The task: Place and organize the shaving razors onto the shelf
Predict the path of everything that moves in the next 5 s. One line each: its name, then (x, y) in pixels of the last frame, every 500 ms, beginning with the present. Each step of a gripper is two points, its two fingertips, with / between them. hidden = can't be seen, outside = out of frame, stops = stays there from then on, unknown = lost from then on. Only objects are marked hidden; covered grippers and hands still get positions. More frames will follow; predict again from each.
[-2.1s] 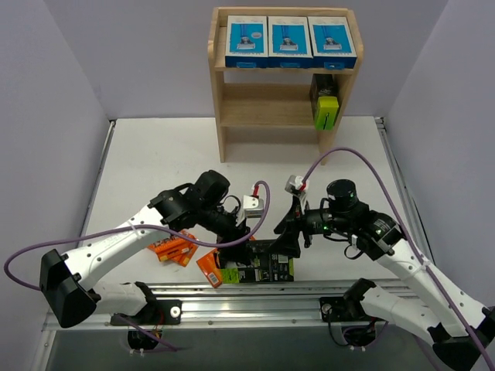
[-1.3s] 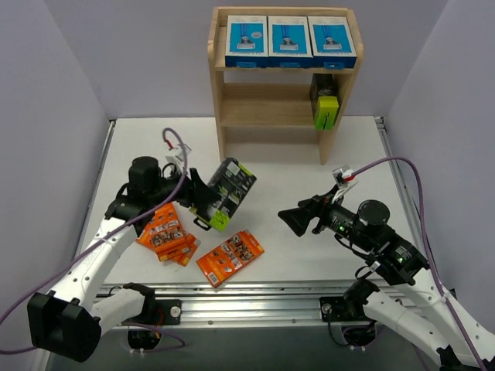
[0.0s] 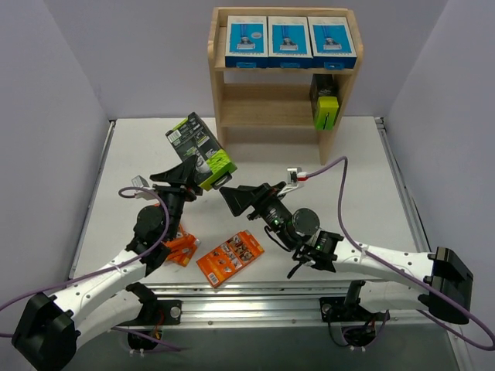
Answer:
black and green razor box: (201, 151) (207, 156) (206, 158) (204, 163) (215, 177) (237, 188) (261, 178) (293, 133) (294, 121) (297, 109) (299, 104)
robot's left gripper: (202, 164)/(195, 155) (209, 170)/(202, 161) (209, 171)/(201, 162) (203, 173)/(197, 165) (205, 188)/(202, 179) (198, 192)/(197, 181) (176, 181)/(190, 174) (168, 181)/(193, 184) (178, 183)/(203, 190) stops
robot's right gripper: (221, 187)/(239, 185) (211, 177)/(231, 177) (215, 174)/(226, 175) (211, 178)/(222, 179) (222, 188)/(232, 188) (242, 189)/(253, 191) (263, 182)/(277, 182) (298, 121)/(314, 125) (289, 117)/(305, 118) (290, 102)/(307, 102) (294, 105)/(310, 105)

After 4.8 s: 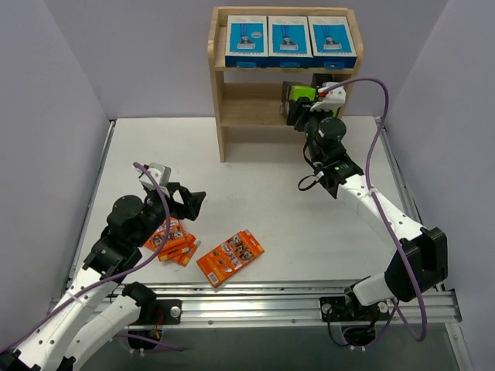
black and green razor box: (299, 103) (300, 106) (301, 104) (305, 102) (309, 100) stops
robot's left gripper: (180, 183)/(204, 192) (183, 184)/(207, 194) (187, 187)/(211, 196) (190, 188)/(213, 198) (192, 189)/(215, 199) (195, 190)/(216, 201) stops
robot's right gripper: (293, 100)/(310, 101) (295, 110)/(311, 111) (293, 115)/(309, 116) (292, 118)/(307, 119) (297, 113)/(312, 113) (298, 112)/(313, 112) (301, 111)/(316, 111) (301, 111)/(316, 111) (302, 111)/(320, 110) (302, 106)/(322, 106) (312, 97)/(334, 97)

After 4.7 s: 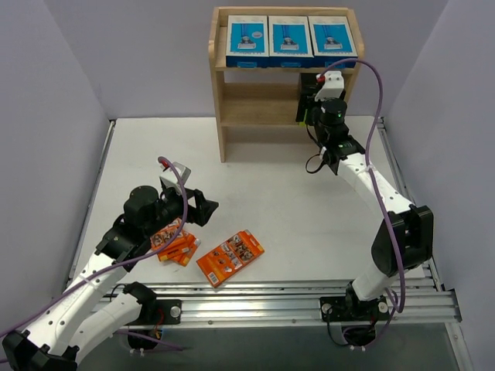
robot's left gripper: (196, 192)/(217, 203) (196, 192)/(218, 203) (196, 192)/(217, 203) (196, 192)/(217, 203) (197, 192)/(218, 204) (199, 193)/(219, 206) (201, 195)/(221, 207) (201, 195)/(222, 207) (201, 194)/(221, 207) (198, 193)/(219, 205) (181, 187)/(205, 197)
robot's right gripper: (303, 103)/(325, 102) (317, 92)/(339, 93) (280, 102)/(285, 100) (265, 123)/(268, 120) (267, 117)/(269, 113) (278, 101)/(280, 96) (287, 100)/(289, 94) (296, 98)/(298, 93) (290, 99)/(294, 91) (263, 109)/(267, 100) (247, 146)/(257, 137)

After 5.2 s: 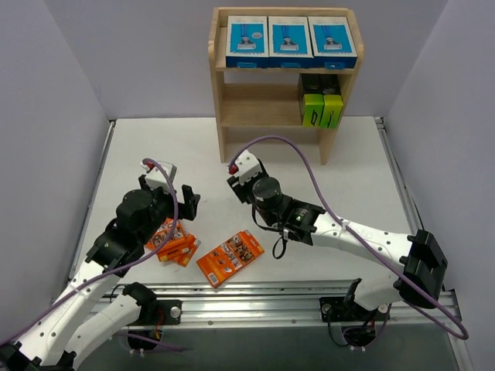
robot's left gripper: (172, 188)/(198, 195) (150, 193)/(179, 196) (145, 194)/(174, 195) (134, 195)/(164, 194) (140, 195)/(170, 197) (144, 196)/(174, 199) (146, 196)/(175, 200) (147, 196)/(176, 200) (148, 196)/(177, 200) (132, 197)/(162, 198) (108, 204)/(139, 199)
robot's right gripper: (236, 179)/(248, 170) (210, 255)/(222, 245) (204, 268)/(221, 255) (181, 243)/(199, 238) (177, 247)/(195, 244) (178, 246)/(190, 245) (179, 244)/(181, 244) (184, 247)/(188, 246) (172, 249)/(182, 249) (166, 244)/(190, 239) (149, 223)/(175, 213)

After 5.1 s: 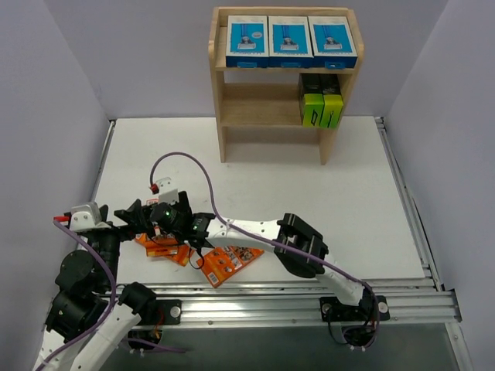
orange razor pack: (162, 226) (162, 226) (164, 224) (193, 212) (219, 204) (225, 205) stops
orange razor pack: (166, 243) (166, 242) (168, 240) (192, 229) (214, 220) (219, 219) stops
robot's left gripper: (107, 204)/(138, 199) (104, 205)/(135, 199) (105, 205)/(136, 199) (109, 203)/(140, 198) (114, 202)/(145, 198) (117, 201)/(148, 198) (122, 199)/(153, 197) (125, 199)/(155, 197) (127, 198)/(158, 198) (131, 197)/(161, 198) (133, 197)/(163, 198)
robot's right gripper: (149, 223)/(175, 212) (148, 246)/(170, 226) (153, 250)/(172, 229) (183, 239)/(203, 221) (209, 229)/(230, 214) (209, 220)/(235, 207) (238, 219)/(262, 220) (232, 215)/(252, 220) (230, 213)/(249, 220) (227, 207)/(244, 215) (226, 204)/(240, 212)

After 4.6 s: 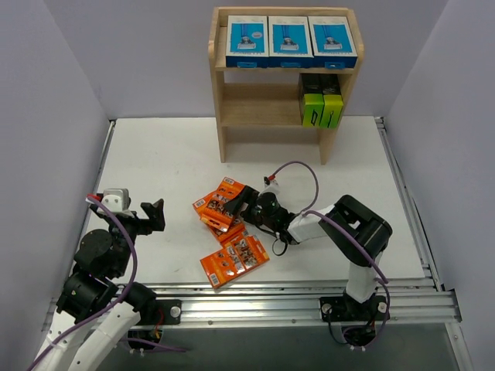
orange razor pack: (225, 205) (224, 202) (223, 200) (223, 203) (224, 209) (225, 214) (224, 217) (223, 217) (221, 216) (219, 216) (219, 221)
robot's left gripper: (131, 197)/(162, 198) (133, 197)/(163, 198) (133, 196)/(163, 197) (135, 195)/(165, 197) (156, 191)/(183, 192) (195, 202)/(213, 197) (216, 212)/(231, 205) (214, 215)/(232, 207) (219, 214)/(224, 212) (209, 206)/(213, 204) (208, 208)/(211, 208)
robot's right gripper: (226, 205)/(241, 213) (226, 204)/(238, 211) (228, 201)/(233, 204) (226, 192)/(231, 194) (225, 209)/(231, 207) (231, 222)/(237, 218) (226, 225)/(232, 221) (223, 232)/(229, 227) (213, 245)/(227, 232) (219, 244)/(240, 229) (238, 234)/(250, 231)

